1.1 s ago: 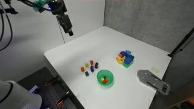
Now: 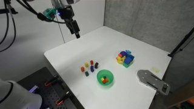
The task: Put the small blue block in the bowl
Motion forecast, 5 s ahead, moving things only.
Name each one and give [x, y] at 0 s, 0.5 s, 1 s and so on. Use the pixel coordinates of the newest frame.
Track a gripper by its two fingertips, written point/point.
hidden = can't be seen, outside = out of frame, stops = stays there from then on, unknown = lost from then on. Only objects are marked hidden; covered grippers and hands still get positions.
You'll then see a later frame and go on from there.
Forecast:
small blue block: [92, 67] [92, 67] [92, 67] [92, 67] [92, 67] [92, 67] [92, 67] [92, 67] [92, 67] [96, 68] [100, 69]
gripper: [78, 38]/[73, 35] [84, 44]/[78, 39] [88, 53]/[82, 47] [91, 58]/[85, 53] [93, 63]/[86, 59] [94, 68]/[87, 64] [94, 69]/[87, 65] [94, 69]/[88, 65] [93, 68]/[90, 67] [94, 66]/[91, 65] [98, 64]/[96, 62]

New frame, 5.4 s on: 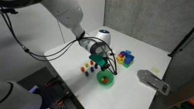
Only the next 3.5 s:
small blue block: [103, 69] [102, 74] [102, 79] [101, 82] stops
gripper: [104, 70]/[102, 69] [103, 80]/[101, 78] [104, 82]/[101, 78] [106, 78]/[99, 72] [103, 68]/[97, 63] [96, 60]/[90, 55] [92, 47]/[85, 42] [90, 38]/[83, 33]

